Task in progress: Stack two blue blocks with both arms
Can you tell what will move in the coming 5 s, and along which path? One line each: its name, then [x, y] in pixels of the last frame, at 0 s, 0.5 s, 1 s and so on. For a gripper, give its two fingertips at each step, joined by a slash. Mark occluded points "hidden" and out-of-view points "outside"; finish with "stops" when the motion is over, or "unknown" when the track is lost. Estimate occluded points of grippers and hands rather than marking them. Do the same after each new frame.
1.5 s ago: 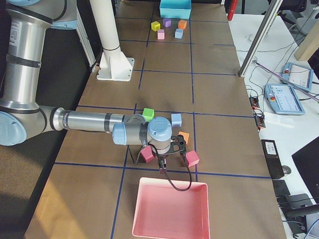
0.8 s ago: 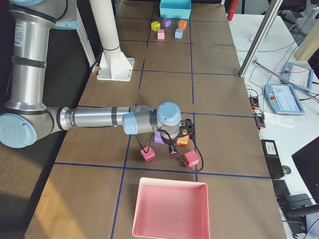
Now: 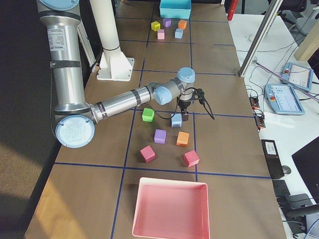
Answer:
light blue block: [176, 120] [176, 120] [177, 119] [179, 108] [181, 96] [180, 86] [178, 77] [175, 69] stops
robot's right gripper: [182, 108]/[184, 121] [178, 110]/[180, 121] [175, 114]/[177, 124] [173, 117]/[175, 127] [178, 106]/[179, 112] [178, 74]/[179, 80] [175, 66]/[175, 71] [174, 68]/[174, 73] [180, 61]/[179, 68] [193, 69]/[195, 79] [188, 105]/[195, 117]

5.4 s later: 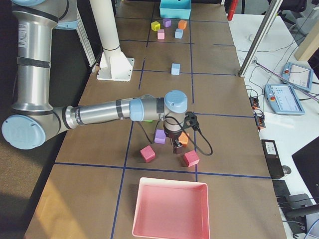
light blue block: [179, 33] [179, 33] [179, 33] [179, 33] [179, 33] [179, 34] [184, 37] [182, 46] [179, 56] [176, 62] [176, 63]
robot's left gripper: outside/[180, 2] [180, 14]/[178, 18] [181, 25]/[178, 30] [181, 30]/[179, 34] [180, 34]/[178, 39] [181, 36]/[179, 38] [186, 38]/[185, 42] [184, 53]/[184, 57] [179, 62]/[178, 66] stops
robot's right gripper: [168, 137]/[175, 152] [162, 143]/[167, 159] stops

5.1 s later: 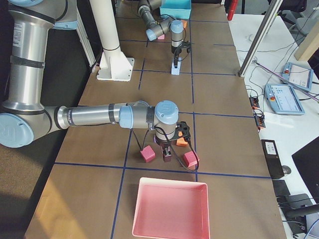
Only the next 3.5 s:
robot's left gripper: [177, 61]/[177, 68] [179, 49]/[178, 57] [184, 19]/[181, 26] outside/[179, 2] outside outside/[170, 1] stops

